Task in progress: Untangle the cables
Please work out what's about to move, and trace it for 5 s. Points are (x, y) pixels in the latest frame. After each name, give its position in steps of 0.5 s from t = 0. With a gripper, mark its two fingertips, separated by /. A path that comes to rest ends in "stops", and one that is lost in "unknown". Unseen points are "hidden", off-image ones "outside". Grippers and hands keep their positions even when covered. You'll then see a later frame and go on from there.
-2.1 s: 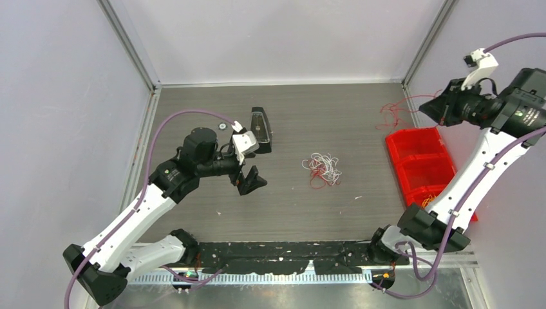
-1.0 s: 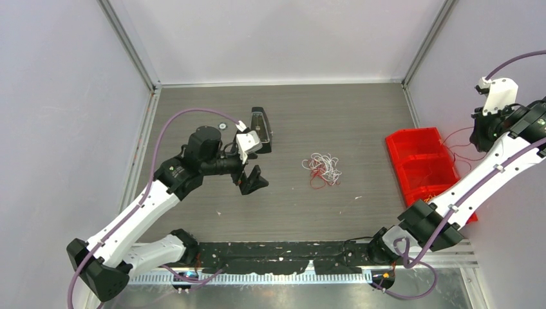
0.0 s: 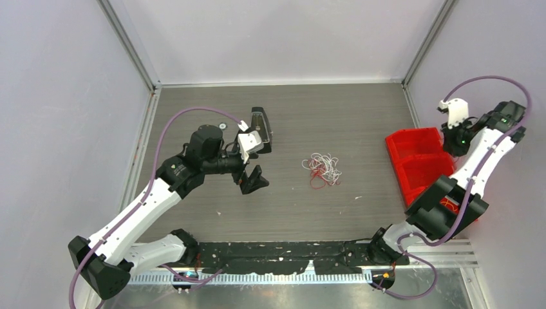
robot's right gripper: (444, 149)/(444, 149) (443, 167)/(444, 166) (440, 166)/(454, 158) (434, 176)/(446, 168) (426, 186)/(434, 182) (429, 182)/(435, 179) (429, 161)/(429, 161) (428, 161)/(428, 161) (441, 167)/(441, 167) (431, 178)/(432, 177) (442, 166)/(450, 157)

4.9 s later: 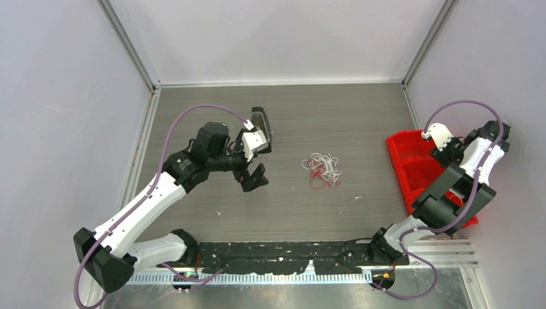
thin red cable: (319, 178) (319, 178) (319, 178) (319, 178) (319, 178) (319, 178) (319, 177) (320, 176) (321, 175) (305, 172) (300, 180)
thin white cable: (322, 167) (322, 167) (322, 167) (322, 167) (322, 167) (322, 167) (322, 167) (322, 167) (322, 167) (306, 161) (300, 169)
thin white cable: (323, 168) (323, 168) (323, 168) (323, 168) (323, 168) (323, 168) (323, 168) (323, 168) (323, 168) (309, 162) (304, 171)
thin white cable: (325, 170) (325, 170) (325, 170) (325, 170) (325, 170) (325, 170) (325, 170) (325, 170) (325, 170) (312, 166) (306, 174)
robot's left gripper: (258, 157)/(269, 181) (258, 156)/(269, 181) (258, 156)/(269, 181) (258, 156)/(269, 181) (258, 156)/(269, 181) (257, 156)/(268, 180) (257, 157)/(268, 182) (252, 155)/(265, 175) (249, 164)/(264, 179) (258, 165)/(266, 177) (275, 164)/(280, 178)
robot's right gripper: (442, 166)/(449, 158) (434, 153)/(444, 148) (421, 152)/(429, 150) (422, 154)/(428, 153) (423, 156)/(423, 156) (413, 182)/(413, 182) (421, 171)/(429, 165) (381, 158)/(395, 145) (321, 165)/(326, 161) (308, 155)/(308, 154) (297, 168)/(298, 167)

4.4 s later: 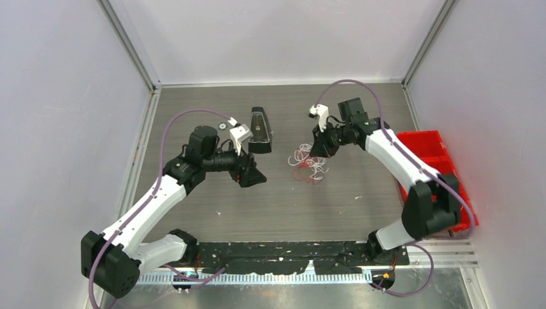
thin red cable: (305, 171) (301, 179) (296, 188) (292, 195) (292, 192) (302, 189) (314, 187) (317, 190) (320, 192) stops
thin white cable: (306, 160) (300, 168) (294, 177) (288, 183) (281, 176) (263, 161) (244, 148) (246, 158) (249, 168) (242, 168) (195, 142)
thin white cable: (310, 161) (305, 170) (299, 179) (296, 187) (301, 188) (311, 187) (321, 185) (322, 184) (324, 183) (324, 183) (327, 186)
thin white cable: (312, 165) (307, 173) (301, 182) (297, 190) (301, 191) (310, 190) (320, 187) (322, 187) (323, 186) (324, 185) (328, 188)
robot's left gripper: (257, 165)/(266, 178) (273, 163)/(278, 177) (282, 165)/(287, 176) (287, 172)/(288, 173) (272, 158)/(272, 159) (250, 143)/(250, 143) (208, 117)/(208, 117) (210, 118)/(210, 119) (234, 155)/(235, 155) (229, 150)/(229, 150) (174, 120)/(175, 121)
robot's right gripper: (310, 155)/(311, 155) (298, 167)/(298, 167) (293, 175)/(293, 174) (292, 177)/(292, 177) (303, 186)/(304, 184) (319, 187)/(319, 186) (338, 183)/(339, 182) (336, 185)/(339, 181) (306, 176)/(312, 162) (297, 184)/(299, 179) (305, 182)/(305, 182)

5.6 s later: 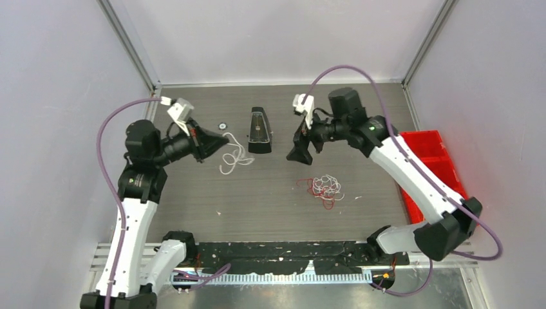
thin white cable: (234, 156) (260, 165) (280, 169) (310, 132) (399, 127) (412, 143) (422, 149) stops
robot's left gripper: (228, 137)/(228, 138) (267, 147)/(267, 148) (278, 151)/(278, 151) (260, 129)/(271, 147) (256, 131)/(268, 150) (257, 134)/(269, 151) (254, 137)/(267, 155) (252, 141)/(265, 159) (254, 157)/(265, 173) (259, 165)/(269, 181) (259, 166)/(269, 181)
robot's right gripper: (287, 158)/(294, 136) (287, 160)/(290, 138) (280, 159)/(281, 148) (322, 121)/(323, 121) (404, 114)/(404, 114) (420, 133)/(420, 133) (430, 142)/(431, 142) (413, 144)/(421, 134) (364, 154)/(370, 144) (330, 177)/(334, 172) (330, 178)/(330, 178)

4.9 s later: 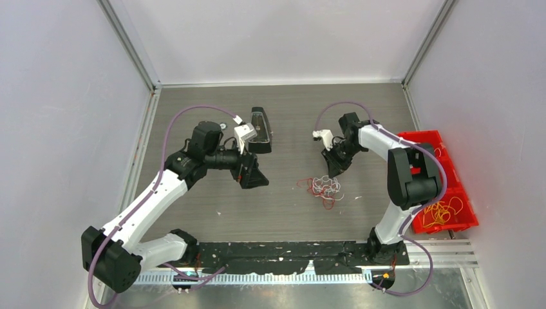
thin red cable: (320, 193) (320, 193) (320, 193) (320, 193) (316, 195) (311, 182) hidden hidden (267, 183) (254, 192) (246, 197)
thin white cable: (327, 186) (327, 186) (327, 186) (326, 185) (321, 182) (303, 160) (293, 142) (290, 126) (310, 110) (333, 100) (345, 99)
thin white cable: (328, 189) (328, 189) (328, 189) (328, 189) (322, 188) (306, 169) (296, 160) (283, 161) (270, 170) (253, 183) (245, 192)
robot's left gripper: (259, 166)/(269, 181) (259, 165)/(268, 181) (259, 165)/(268, 181) (258, 164)/(268, 181) (258, 164)/(268, 180) (267, 156)/(276, 181) (293, 151)/(299, 171) (283, 171)/(283, 172) (270, 169)/(271, 171) (254, 182)/(254, 184) (247, 173)/(252, 196)
robot's right gripper: (330, 177)/(331, 176) (324, 170)/(324, 170) (330, 178)/(333, 172) (332, 182)/(336, 177) (325, 173)/(325, 173) (307, 154)/(308, 153) (292, 145)/(292, 145) (303, 108)/(303, 108) (336, 83)/(336, 83) (358, 58)/(358, 58) (378, 43)/(378, 43)

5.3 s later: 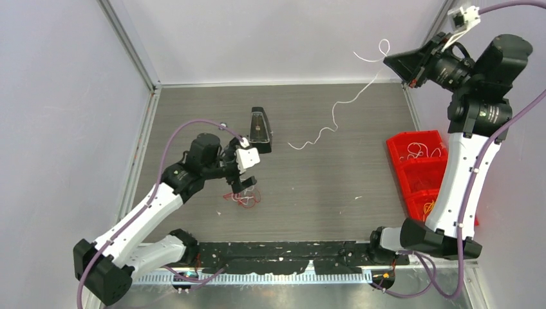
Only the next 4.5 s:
thin red cable: (244, 198) (244, 198) (244, 198) (244, 198) (244, 198) (244, 198) (244, 198) (244, 198) (252, 196) (272, 191)
thin white cable: (348, 100) (381, 119) (396, 130) (410, 141) (417, 148) (416, 150) (415, 150) (417, 150) stops
thin white cable: (244, 195) (244, 195) (244, 195) (244, 195) (244, 195) (244, 195) (244, 195) (244, 196) (253, 191) (275, 174)
robot's left gripper: (249, 154)/(257, 181) (246, 153)/(256, 180) (246, 153)/(256, 179) (246, 153)/(257, 179) (245, 153)/(256, 178) (242, 153)/(254, 179) (238, 163)/(246, 188) (235, 178)/(238, 199) (247, 193)/(247, 193) (273, 169)/(273, 169)
robot's right gripper: (386, 59)/(386, 59) (422, 93)/(422, 93) (452, 91)/(452, 91) (443, 111)/(443, 111) (420, 136)/(421, 136) (417, 149)/(426, 144) (405, 132)/(422, 119) (327, 161)/(338, 151) (316, 165)/(326, 158) (307, 174)/(315, 165)

